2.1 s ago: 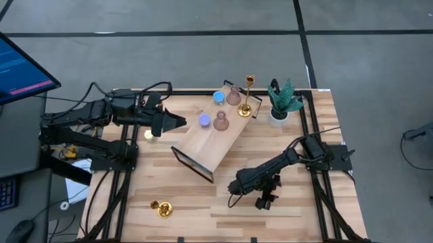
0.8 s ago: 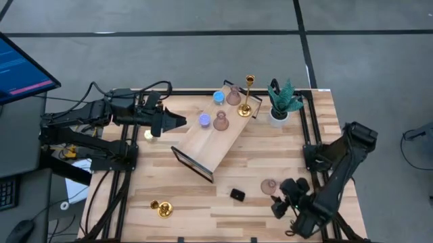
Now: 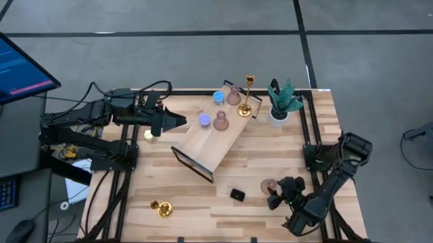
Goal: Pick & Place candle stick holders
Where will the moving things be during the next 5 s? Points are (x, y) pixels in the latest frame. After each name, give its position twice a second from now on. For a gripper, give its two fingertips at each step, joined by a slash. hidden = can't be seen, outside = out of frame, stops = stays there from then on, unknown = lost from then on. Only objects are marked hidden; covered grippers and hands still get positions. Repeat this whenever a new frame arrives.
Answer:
pink glass candle holder: (269, 186) (264, 185) (260, 181) (247, 171) (224, 151) (211, 145) (199, 150) stops
robot's left gripper: (185, 118)/(186, 122) (185, 116)/(186, 120) (185, 116)/(186, 120) (185, 117)/(186, 121) (185, 117)/(186, 121) (185, 116)/(186, 120) (181, 114)/(181, 117) (181, 113)/(180, 117) (181, 113)/(180, 117) (165, 113)/(170, 118) (149, 128)/(157, 131)
robot's right gripper: (268, 189)/(277, 183) (261, 181)/(265, 178) (260, 180)/(263, 178) (250, 170)/(253, 166) (219, 147)/(221, 142) (206, 143)/(207, 137) (195, 149)/(196, 144) (195, 151)/(196, 146) (195, 151)/(198, 140) (205, 143)/(208, 128) (227, 139)/(230, 122)

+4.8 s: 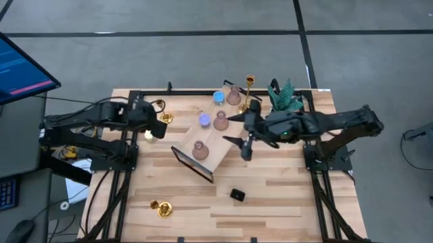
yellow candle: (150, 136) (150, 136) (150, 136) hidden hidden hidden hidden (176, 128) (182, 136) (186, 142) (187, 141)
robot's left gripper: (153, 122)/(160, 125) (146, 130)/(157, 132) (145, 132)/(157, 133) (146, 135)/(158, 136) (149, 137)/(157, 138) (156, 133)/(163, 133) (165, 120)/(168, 119) (174, 129)/(177, 129) (179, 135)/(181, 136) (183, 143)/(185, 144) (183, 143)/(186, 144)
robot's right gripper: (222, 137)/(226, 120) (229, 146)/(232, 129) (232, 147)/(235, 131) (233, 147)/(236, 131) (235, 148)/(238, 132) (235, 149)/(238, 133) (235, 149)/(238, 133) (236, 154)/(238, 138) (238, 161)/(239, 144) stops

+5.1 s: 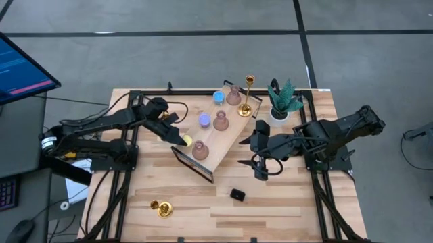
robot's left gripper: (183, 143)/(186, 144) (181, 144)/(184, 145) (179, 144)/(182, 144) (176, 143)/(179, 144) (174, 130)/(176, 131) (162, 70)/(165, 75) (147, 86)/(157, 90) (154, 91)/(163, 96) (154, 100)/(163, 105) (157, 103)/(166, 107) (163, 102)/(167, 104)
robot's right gripper: (238, 161)/(240, 144) (238, 161)/(240, 144) (238, 160)/(240, 143) (237, 158)/(239, 141) (237, 155)/(239, 139) (237, 152)/(239, 136) (255, 142)/(258, 126) stops

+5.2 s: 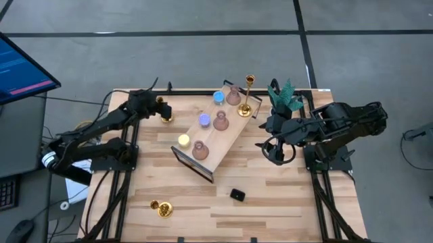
gold candlestick holder: (164, 111) (181, 107) (198, 103) (218, 121) (224, 131) stops
robot's left gripper: (163, 101)/(166, 102) (151, 72)/(154, 73) (182, 79)/(183, 82) (222, 114)/(224, 118) (229, 124)/(230, 128) (228, 123)/(230, 127) (229, 124)/(231, 127) (229, 122)/(232, 129) (215, 118)/(220, 130) (171, 162)/(170, 175) (139, 194)/(137, 207)

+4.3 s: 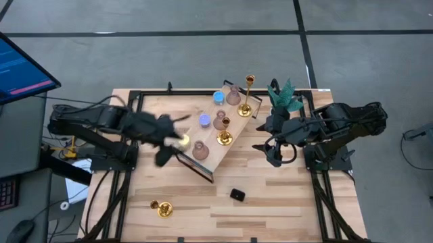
gold candlestick holder: (162, 209) (162, 209) (162, 209) (162, 208) (162, 208) (171, 198) (192, 175) (213, 151) (212, 156) stops
robot's left gripper: (186, 136)/(188, 148) (145, 187)/(143, 200) (140, 202)/(138, 215) (153, 203)/(152, 214) (161, 199)/(161, 209) (164, 201)/(164, 201) (167, 155)/(167, 155) (209, 143)/(209, 143) (215, 153)/(215, 153) (212, 153)/(212, 154) (210, 152)/(210, 153)

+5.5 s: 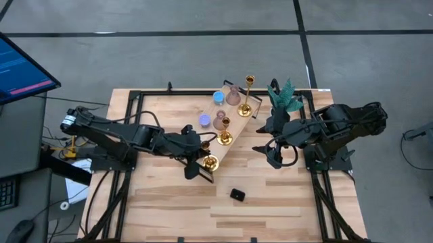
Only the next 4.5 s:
robot's left gripper: (209, 152)/(209, 153) (208, 151)/(209, 155) (205, 152)/(206, 160) (189, 141)/(189, 148) (124, 97)/(124, 97) (139, 115)/(139, 115) (149, 130)/(149, 130) (156, 145)/(156, 145) (164, 152)/(164, 152) (165, 167)/(165, 167)
robot's right gripper: (253, 148)/(256, 132) (255, 154)/(257, 138) (258, 159)/(259, 142) (258, 157)/(257, 138) (319, 88)/(320, 69) (317, 104)/(318, 94) (290, 135)/(290, 134) (279, 150)/(279, 150) (275, 152)/(275, 152) (272, 146)/(272, 146)

